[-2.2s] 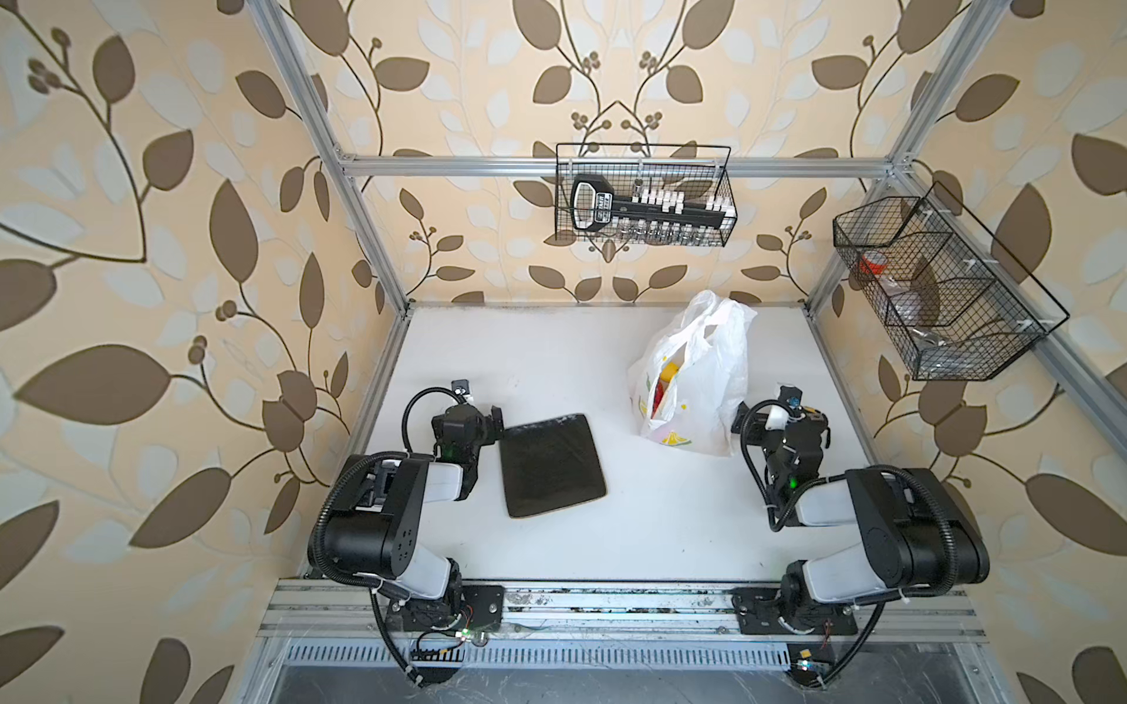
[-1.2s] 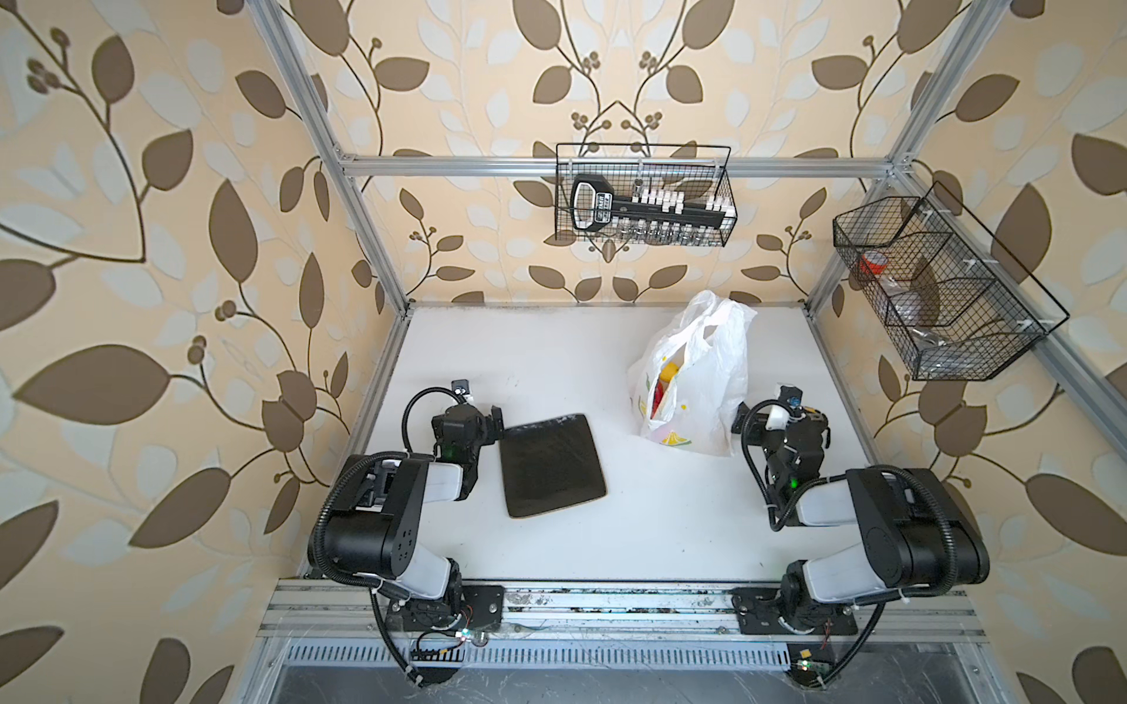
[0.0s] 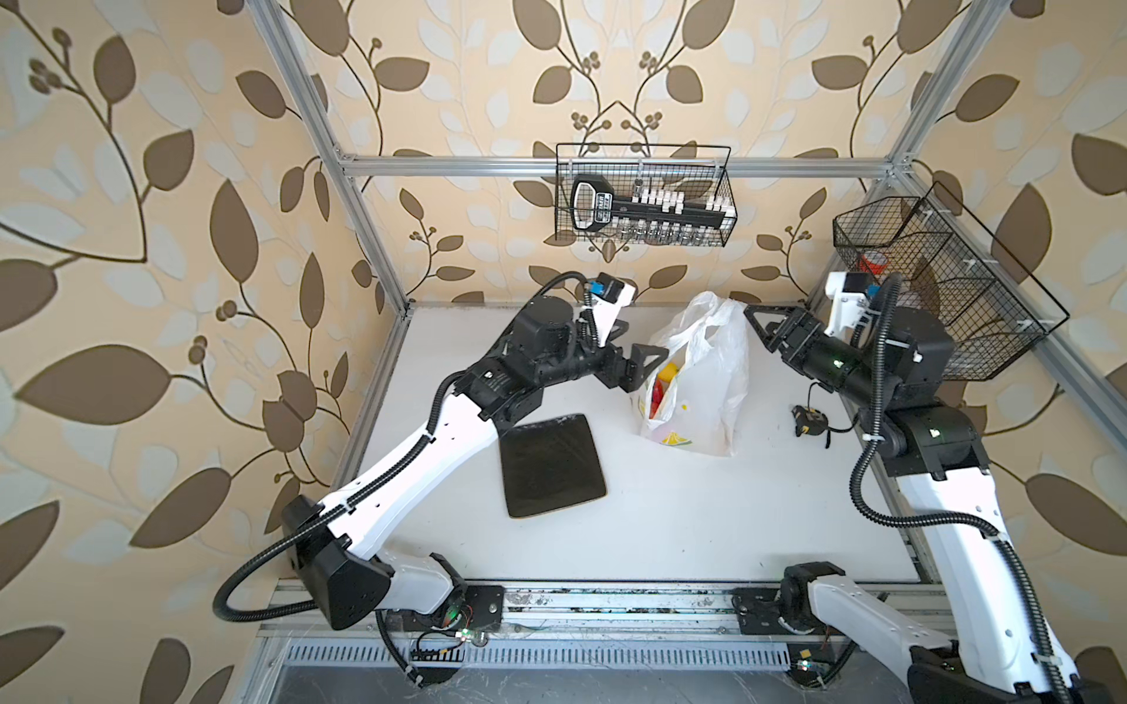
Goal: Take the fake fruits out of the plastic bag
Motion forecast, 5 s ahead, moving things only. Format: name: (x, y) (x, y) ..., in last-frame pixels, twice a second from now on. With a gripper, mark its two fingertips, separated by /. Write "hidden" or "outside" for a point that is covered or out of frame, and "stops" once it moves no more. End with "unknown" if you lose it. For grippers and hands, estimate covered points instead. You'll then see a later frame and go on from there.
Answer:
white plastic bag: (692, 377) (692, 377) (693, 377) (693, 377) (692, 377) (692, 377) (692, 371) (692, 342) (690, 352) (687, 378) (683, 381)
red fake strawberry: hidden hidden hidden hidden hidden hidden hidden hidden (673, 376) (668, 407) (667, 410)
red-yellow fake peach: (659, 396) (659, 396) (659, 396) (659, 396) (660, 395) (660, 395) (659, 396) hidden (682, 365) (676, 389) (675, 391)
robot's left gripper: (629, 323)/(664, 350) (653, 332)/(683, 359) (667, 316)/(701, 351) (668, 323)/(700, 364) (644, 315)/(677, 354) (663, 302)/(697, 340) (696, 296)/(699, 298) (647, 244)/(647, 244) (629, 332)/(629, 332) (619, 367)/(619, 367) (624, 365)/(625, 365)
robot's right gripper: (747, 310)/(765, 326) (701, 315)/(709, 324) (731, 343)/(732, 344) (718, 325)/(730, 341) (715, 309)/(722, 317) (730, 319)/(731, 320) (733, 334)/(733, 335) (754, 236)/(754, 237) (756, 369)/(757, 370) (755, 395)/(782, 414) (710, 348)/(727, 336)

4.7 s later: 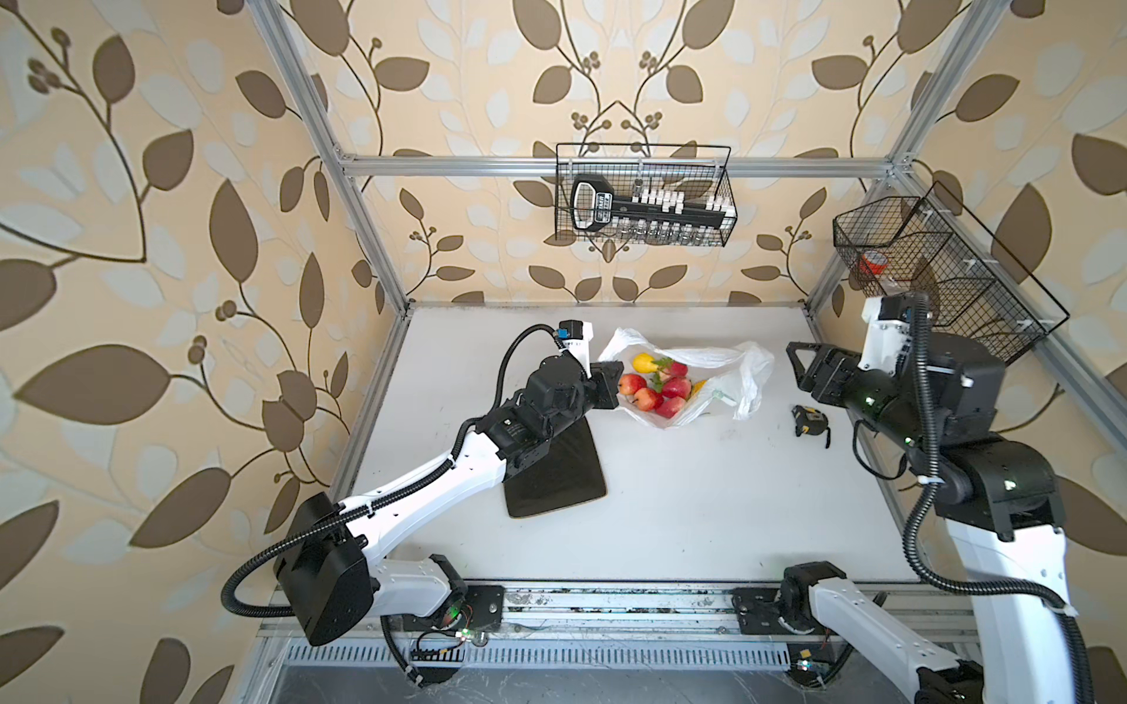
white plastic bag: (687, 378) (680, 382) (673, 384) (668, 402) (663, 414) (659, 417) (656, 419) (661, 416) (668, 404) stops
red fake strawberry: (669, 407) (666, 412) hidden hidden (655, 428) (662, 436) (667, 441) (665, 429) (655, 426) (644, 441) (602, 477)
robot's left gripper: (622, 364)/(622, 364) (624, 366)/(624, 366) (611, 370)/(611, 370) (596, 405)/(596, 405) (606, 415)/(606, 415) (607, 422)/(608, 422) (606, 422)/(606, 422) (599, 422)/(599, 422) (607, 390)/(607, 390) (606, 363)/(606, 363) (602, 364)/(602, 364)
robot's right gripper: (786, 347)/(820, 356) (652, 386)/(667, 370) (656, 424)/(670, 413) (651, 421)/(671, 413) (640, 403)/(662, 410) (658, 420)/(688, 434) (654, 423)/(680, 434) (650, 407)/(677, 417) (644, 420)/(670, 420) (641, 432)/(666, 422) (596, 487)/(610, 451)

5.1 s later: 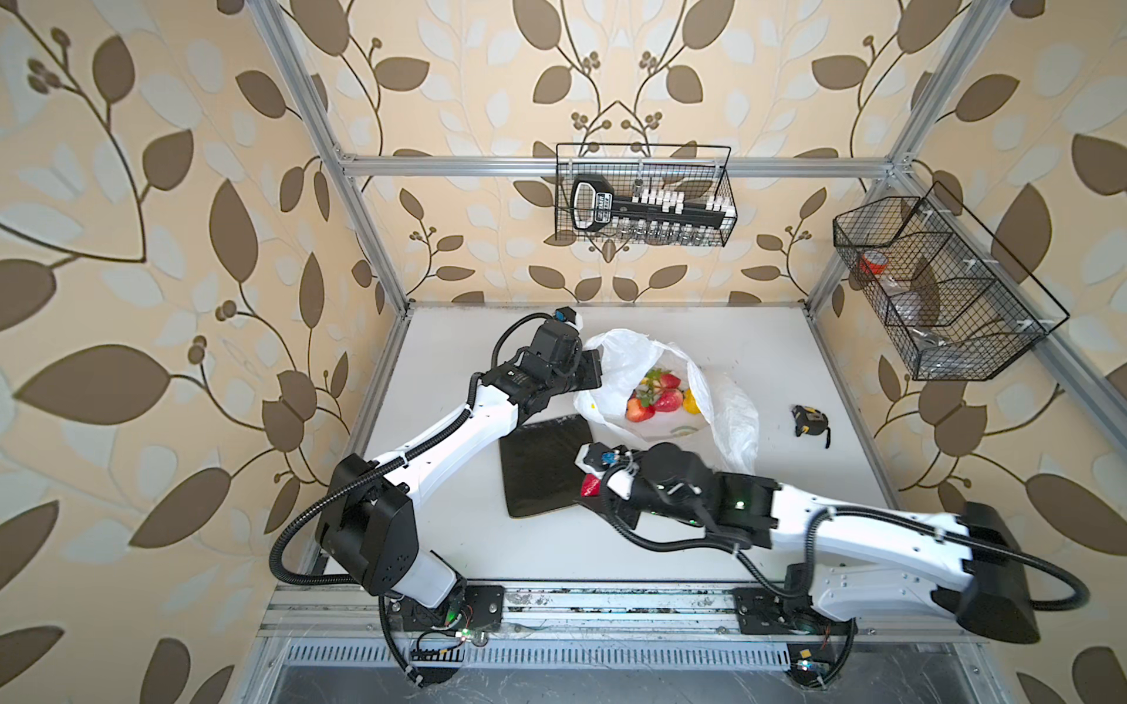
robot's left gripper: (601, 363)/(601, 363) (599, 367)/(599, 367) (599, 366)/(599, 366) (600, 366)/(600, 366) (602, 366)/(602, 366) (602, 385)/(602, 385) (599, 422)/(599, 422) (598, 420)/(598, 420) (595, 423)/(595, 423) stops
robot's right gripper: (577, 498)/(591, 463) (569, 494)/(586, 467) (565, 491)/(581, 466) (558, 487)/(581, 451) (609, 429)/(639, 407) (649, 409)/(678, 418) (639, 408)/(669, 422) (621, 403)/(654, 418) (635, 413)/(672, 422) (634, 408)/(670, 422) (638, 412)/(658, 420)

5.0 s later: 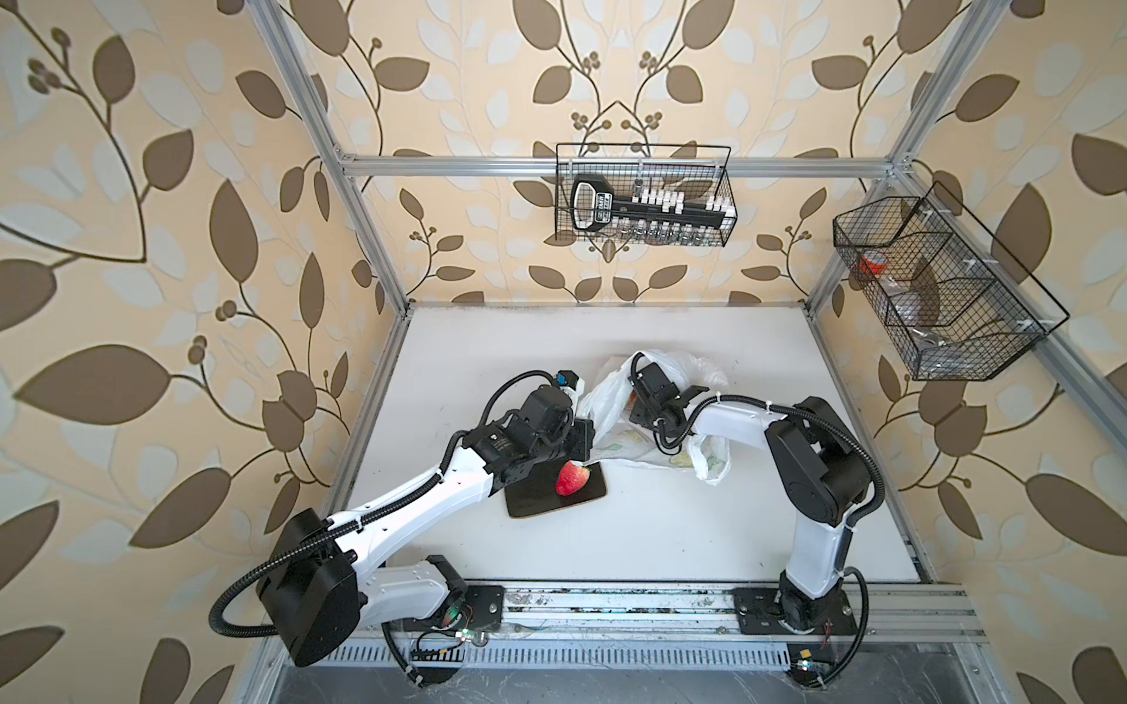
red-orange fake apple: (637, 405) (646, 415) (655, 426) (667, 419) (629, 461) (552, 505) (535, 493) stops
robot's left gripper: (596, 432)/(596, 432) (596, 427)/(597, 427) (609, 399)/(609, 399) (615, 367)/(615, 367) (613, 373)/(613, 373) (600, 376)/(601, 375) (599, 376)/(599, 376) (600, 373)/(600, 373) (600, 370)/(601, 370) (603, 375)/(603, 375) (601, 388)/(601, 388)
robot's right gripper: (638, 412)/(658, 420) (637, 406)/(655, 410) (643, 434)/(660, 433) (653, 431)/(670, 423) (620, 482)/(629, 458) (550, 529)/(557, 504) (525, 504)/(535, 482) (525, 513)/(541, 477) (566, 495)/(582, 454) (633, 406)/(648, 401) (654, 406)/(677, 409)

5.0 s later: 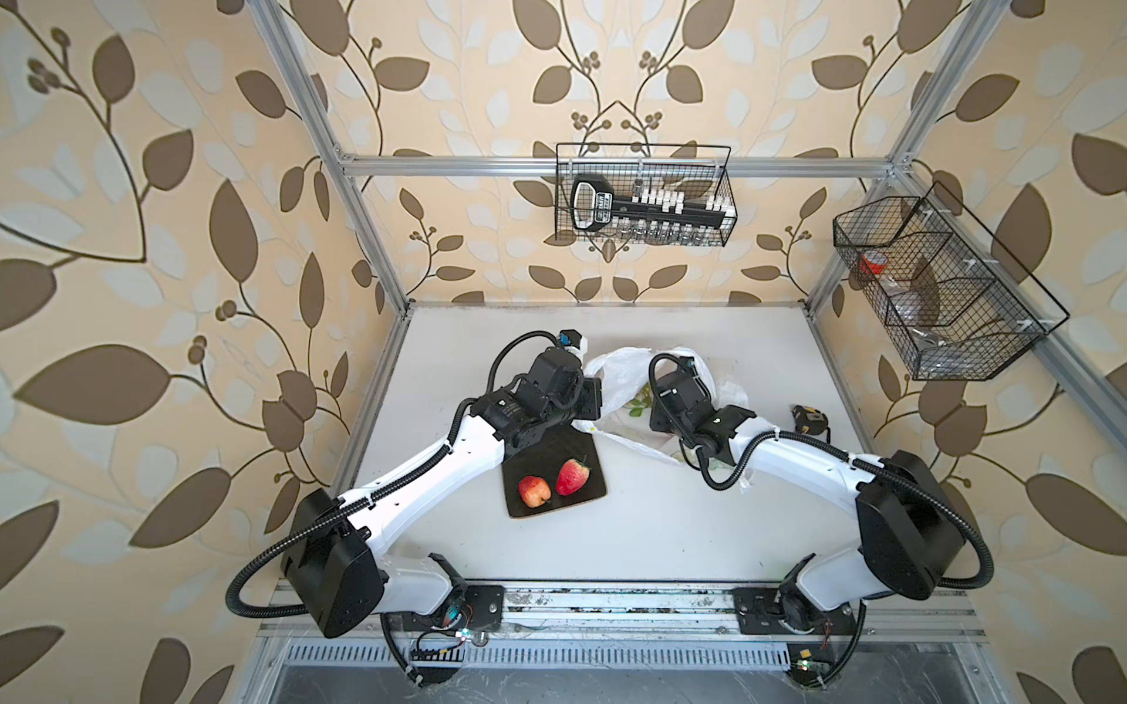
white plastic bag: (666, 408) (661, 401) (658, 396) (658, 397) (664, 401) (662, 388) (659, 387) (659, 385) (660, 385) (659, 382) (653, 375)
yellow fake lemon with leaves: (643, 398) (641, 398) hidden hidden (643, 392) (653, 399) (645, 406) (612, 448) (590, 438) (567, 432) (558, 436)
robot's left gripper: (601, 388)/(601, 388) (594, 408)/(594, 408) (592, 414)/(592, 414) (592, 414)/(592, 414) (601, 397)/(602, 397) (609, 369)/(609, 369) stops
robot's right gripper: (654, 406)/(677, 409) (639, 395)/(661, 397) (635, 394)/(654, 395) (636, 387)/(636, 387) (637, 397)/(638, 396) (651, 418)/(651, 418) (651, 424)/(652, 424) (611, 504)/(611, 503) (595, 463)/(595, 462) (581, 442)/(581, 441) (572, 447)/(573, 446)

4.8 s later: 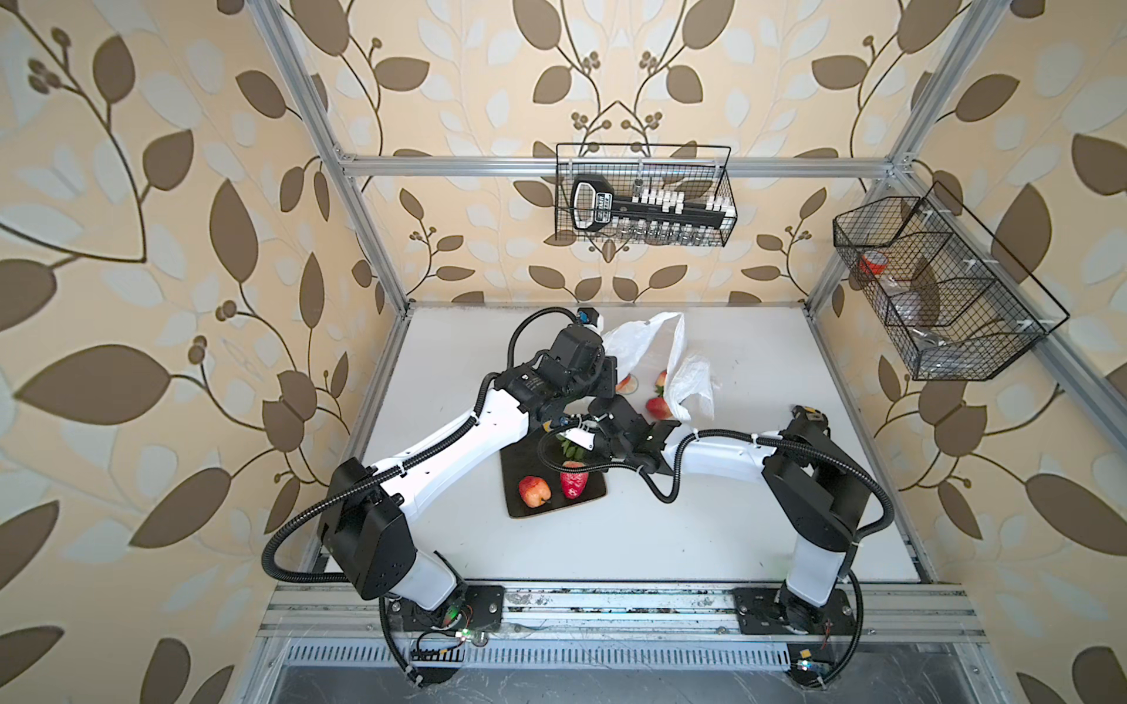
red-yellow fake peach: (659, 407) (659, 407) hidden hidden hidden hidden hidden hidden hidden (635, 424) (583, 476)
robot's left gripper: (612, 366)/(612, 366) (612, 367)/(613, 367) (612, 362)/(612, 362) (613, 364)/(613, 364) (603, 383)/(604, 383) (604, 394)/(604, 394) (602, 399)/(602, 399) (600, 396)/(600, 396) (597, 393)/(597, 393) (596, 384)/(596, 384) (590, 378)/(590, 378)
robot's right gripper: (573, 442)/(574, 441) (572, 456)/(576, 443) (578, 459)/(586, 433) (627, 428)/(643, 416) (642, 394)/(664, 397) (644, 401)/(676, 403) (644, 403)/(678, 403) (645, 405)/(666, 403) (635, 405)/(656, 403) (641, 407)/(660, 402) (579, 494)/(589, 470)

